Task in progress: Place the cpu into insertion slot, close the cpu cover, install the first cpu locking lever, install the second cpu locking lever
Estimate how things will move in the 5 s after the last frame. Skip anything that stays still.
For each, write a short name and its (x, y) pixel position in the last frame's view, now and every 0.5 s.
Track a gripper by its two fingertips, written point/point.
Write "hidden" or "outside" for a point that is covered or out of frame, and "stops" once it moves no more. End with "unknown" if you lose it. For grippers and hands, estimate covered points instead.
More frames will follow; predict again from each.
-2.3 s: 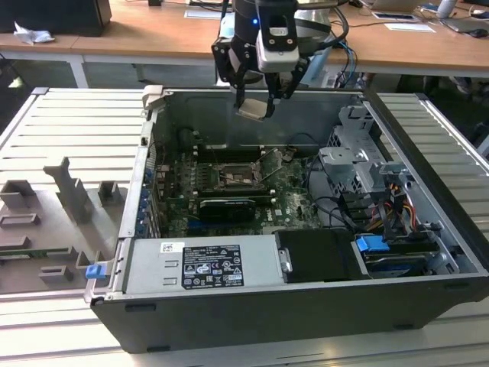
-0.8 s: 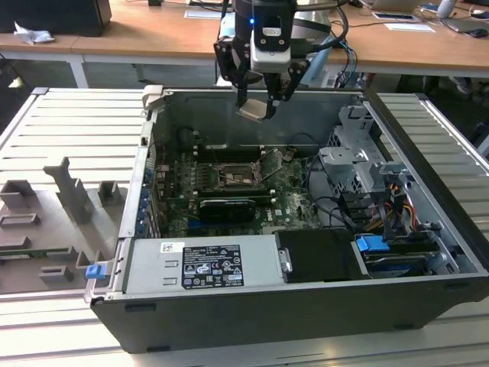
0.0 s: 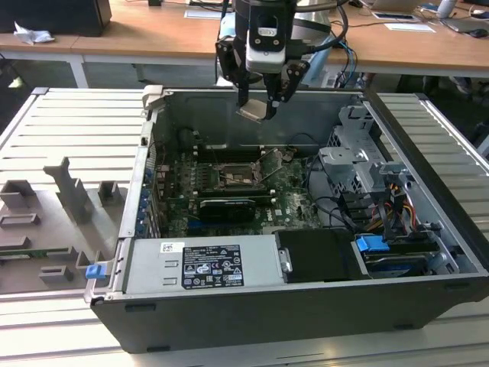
silver cpu chip: (254, 111) (254, 112) (254, 113) (254, 114) (254, 115) (254, 117) (254, 118) stops
gripper: (268, 118)/(245, 108) (269, 118)/(246, 108) (269, 119)/(247, 108) (268, 120)/(247, 109) (267, 123)/(247, 111) (267, 125)/(248, 112) (267, 127)/(249, 113) (267, 128)/(250, 115) stops

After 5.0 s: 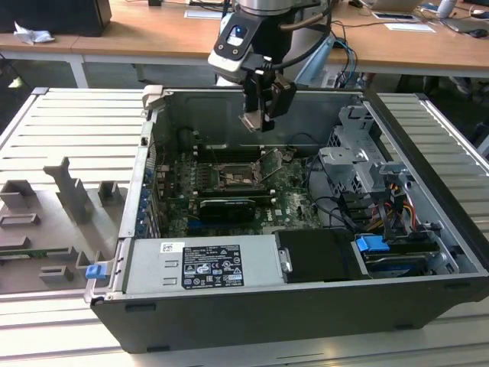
silver cpu chip: (255, 121) (255, 122) (255, 124) (254, 126) (254, 127) (254, 129) (253, 131) (253, 133) (252, 136) (251, 139) (250, 140)
gripper: (266, 131)/(253, 116) (265, 132)/(254, 116) (264, 134)/(255, 118) (264, 137)/(255, 120) (263, 138)/(254, 122) (263, 139)/(254, 123) (263, 141)/(254, 125) (262, 144)/(254, 128) (261, 147)/(253, 131) (259, 150)/(253, 133) (259, 151)/(252, 135)

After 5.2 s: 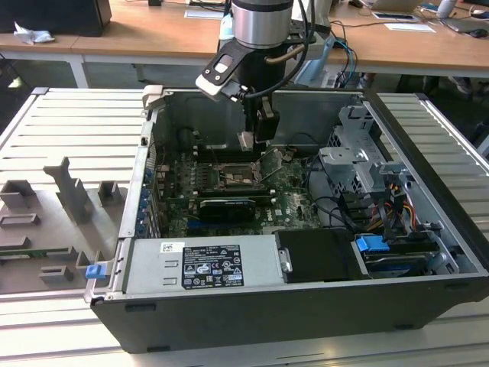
silver cpu chip: (250, 141) (249, 142) (248, 143) (248, 144) (248, 145) (247, 146) (247, 146) (246, 147) (246, 148) (243, 151) (243, 154)
gripper: (258, 152)/(252, 135) (257, 153)/(251, 137) (256, 155)/(250, 138) (256, 156)/(250, 139) (256, 156)/(249, 140) (256, 157)/(249, 140) (256, 157)/(249, 141) (255, 157)/(249, 141) (252, 159)/(247, 143) (250, 163)/(245, 146) (249, 167)/(245, 150)

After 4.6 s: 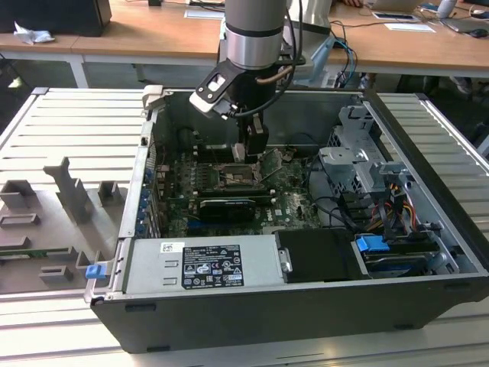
silver cpu chip: (243, 152) (242, 155) (242, 156) (242, 157) (242, 159) (241, 161) (240, 163) (240, 163) (239, 165) (239, 167) (238, 169)
gripper: (250, 164)/(245, 147) (249, 167)/(245, 150) (249, 168)/(245, 151) (249, 169)/(245, 152) (248, 171)/(244, 154) (247, 173)/(243, 156) (247, 174)/(243, 157) (247, 175)/(243, 158) (246, 177)/(243, 160) (244, 179)/(241, 162) (243, 180)/(240, 163)

